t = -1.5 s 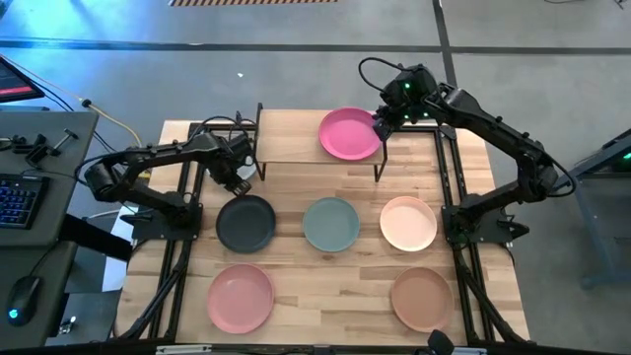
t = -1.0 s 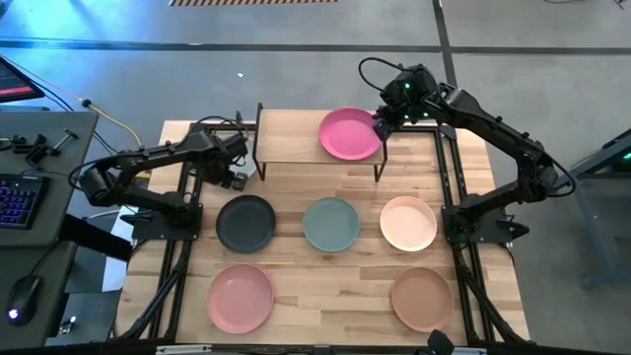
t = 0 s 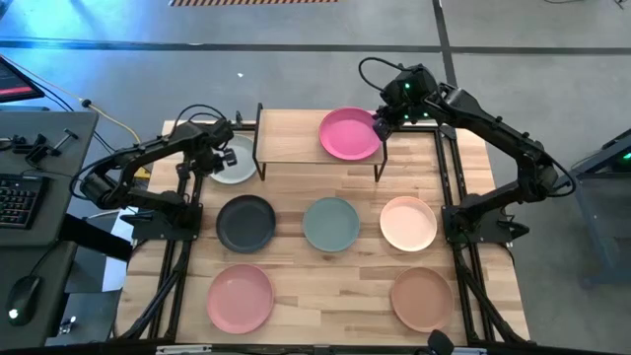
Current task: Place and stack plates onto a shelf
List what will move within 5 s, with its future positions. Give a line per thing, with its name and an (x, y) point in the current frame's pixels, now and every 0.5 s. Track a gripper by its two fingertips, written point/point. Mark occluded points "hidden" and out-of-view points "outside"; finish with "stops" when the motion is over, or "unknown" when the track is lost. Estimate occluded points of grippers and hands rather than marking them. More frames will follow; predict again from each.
robot's left gripper: (207, 176)/(214, 174) (207, 184)/(213, 180) (214, 189)/(220, 186) (221, 174)/(226, 170) (221, 176)/(226, 172) (212, 180)/(217, 176) (212, 183)/(217, 179) (213, 185)/(218, 181) (216, 182)/(217, 182) (214, 177)/(214, 177) (207, 171)/(207, 171)

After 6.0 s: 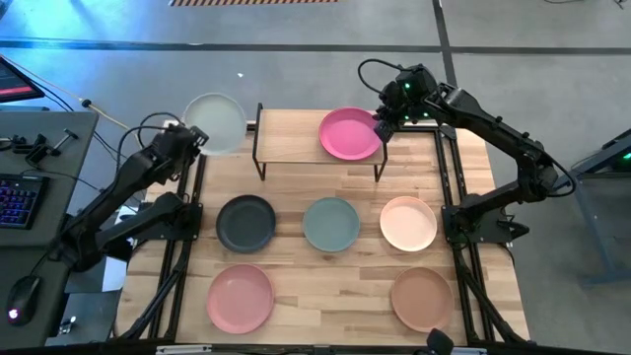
white plate: (214, 124) (228, 102) (243, 98) (259, 100) (272, 105) (284, 110) (294, 119) (299, 123) (301, 123) (304, 122) (315, 121)
robot's left gripper: (196, 147)/(196, 147) (212, 123)/(212, 123) (220, 112)/(220, 112) (242, 117)/(242, 117) (256, 123)/(256, 123) (259, 117)/(259, 117) (263, 122)/(263, 122) (270, 128)/(270, 128) (271, 126)/(271, 126) (274, 122)/(274, 122) (277, 121)/(280, 121)
robot's right gripper: (373, 117)/(376, 113) (373, 117)/(376, 114) (360, 120)/(367, 114) (341, 111)/(348, 104) (338, 95)/(346, 88) (348, 81)/(358, 74) (343, 92)/(354, 86) (331, 112)/(342, 106) (329, 120)/(339, 114) (334, 116)/(334, 116) (334, 118)/(334, 118)

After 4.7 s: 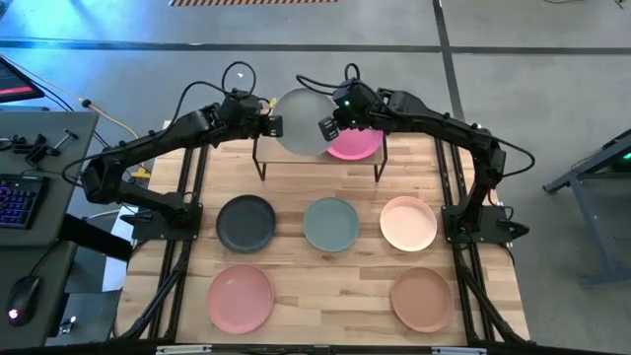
white plate: (305, 122) (322, 120) (340, 117) (352, 117) (352, 123) (351, 127) (350, 128) (349, 129) (349, 129) stops
robot's left gripper: (274, 122)/(275, 122) (278, 120)/(283, 121) (277, 104)/(282, 105) (269, 100)/(274, 101) stops
robot's right gripper: (334, 116)/(335, 116) (336, 117)/(336, 117) (363, 102)/(363, 102) (378, 98)/(378, 98) (374, 106)/(374, 106) (371, 110)/(371, 110) (370, 110)/(370, 110) (371, 110)/(371, 110) (370, 111)/(370, 111) (371, 111)/(372, 111) (369, 111)/(374, 108)

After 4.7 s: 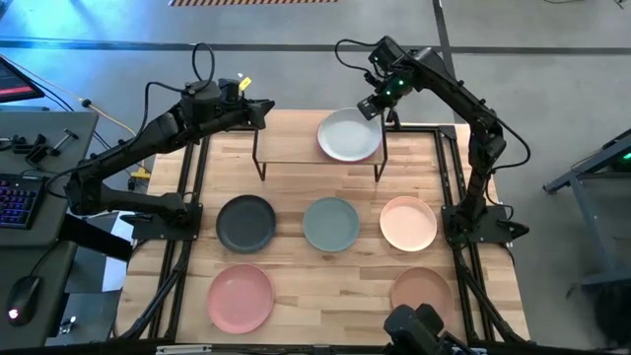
robot's left gripper: (269, 101)/(274, 102) (269, 101)/(274, 102) (269, 101)/(274, 102) (269, 102)/(274, 103) (276, 150)/(279, 153) (256, 200)/(260, 204) (258, 226)/(263, 229) (256, 242)/(260, 245) (256, 248)/(261, 252) stops
robot's right gripper: (370, 112)/(374, 110) (372, 110)/(377, 107) (386, 123)/(391, 119) (385, 165)/(389, 160) (386, 220)/(388, 213) (383, 232)/(386, 225) stops

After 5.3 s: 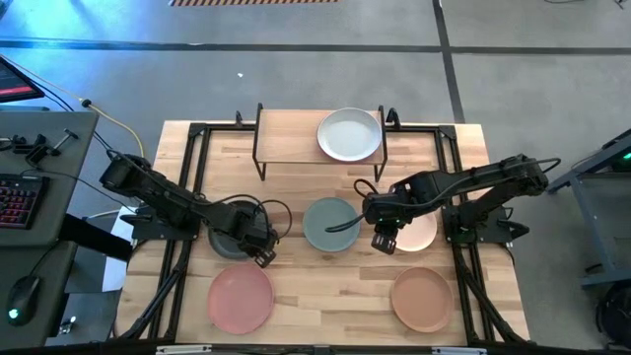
black plate: (238, 230) (239, 230) (238, 230) (237, 231) (236, 228) (240, 222) (234, 210) (236, 194) (262, 165) (292, 124) (326, 101)
robot's left gripper: (257, 249)/(258, 250) (258, 249)/(259, 250) (256, 247)/(260, 251) (254, 249)/(259, 253) (254, 249)/(255, 251) (249, 244)/(249, 244) (244, 232)/(244, 232) (248, 223)/(248, 223) (262, 192)/(262, 192) (287, 156)/(287, 156) (319, 131)/(319, 131)
robot's right gripper: (378, 232)/(380, 225) (375, 229)/(378, 222) (375, 229)/(377, 222) (375, 229)/(377, 222) (375, 229)/(377, 222) (373, 226)/(375, 219) (371, 219)/(374, 212) (367, 205)/(371, 199) (363, 170)/(367, 165) (373, 125)/(379, 121) (387, 104)/(394, 101)

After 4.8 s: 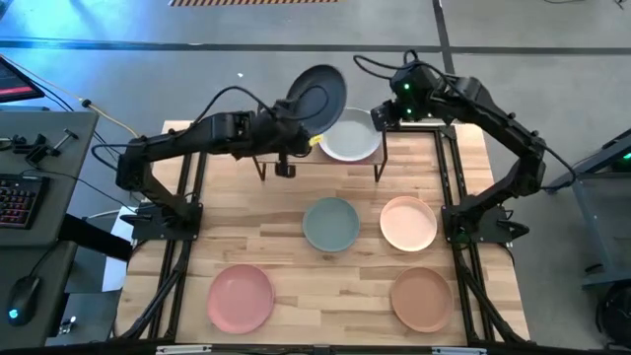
black plate: (315, 101) (341, 102) (353, 120) (352, 125) (351, 130) stops
robot's left gripper: (306, 135)/(306, 135) (325, 133)/(325, 133) (334, 146)/(334, 146) (333, 147)/(333, 147) (333, 147)/(332, 149) (331, 136)/(329, 142) (307, 143)/(308, 149) (295, 180)/(297, 185) (292, 192)/(295, 196) (300, 201)/(304, 205) (302, 210)/(306, 213)
robot's right gripper: (381, 111)/(388, 108) (402, 90)/(410, 87) (406, 87)/(414, 85) (406, 88)/(414, 85) (406, 88)/(414, 85) (404, 90)/(411, 88) (395, 110)/(401, 108) (394, 140)/(400, 137) (391, 156)/(397, 152) stops

